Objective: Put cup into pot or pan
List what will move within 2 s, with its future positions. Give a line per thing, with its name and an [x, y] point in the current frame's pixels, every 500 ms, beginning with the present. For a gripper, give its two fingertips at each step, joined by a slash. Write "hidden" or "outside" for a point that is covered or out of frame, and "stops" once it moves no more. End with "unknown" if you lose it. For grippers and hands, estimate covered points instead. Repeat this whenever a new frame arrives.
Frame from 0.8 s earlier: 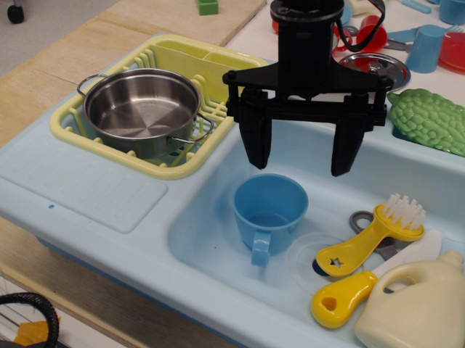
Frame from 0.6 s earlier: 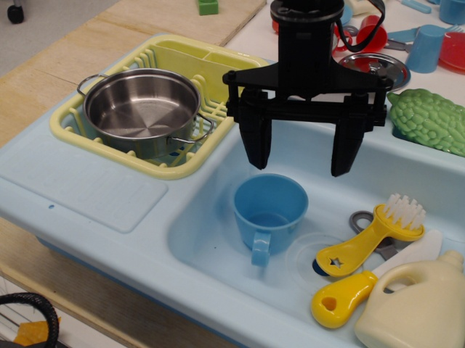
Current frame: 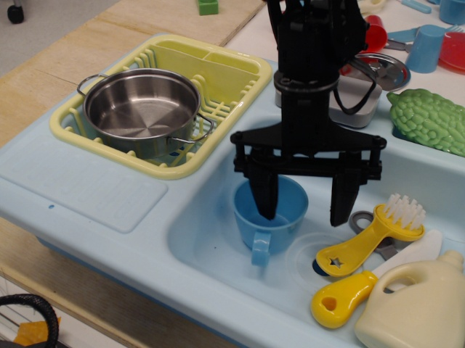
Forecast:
blue plastic cup: [270, 216] [266, 218] [262, 204] [229, 112] [178, 51]
black robot gripper: [270, 219]/[335, 225] [283, 236]/[309, 240] [288, 216]/[304, 219] [257, 125]/[273, 129] [203, 65]/[219, 69]

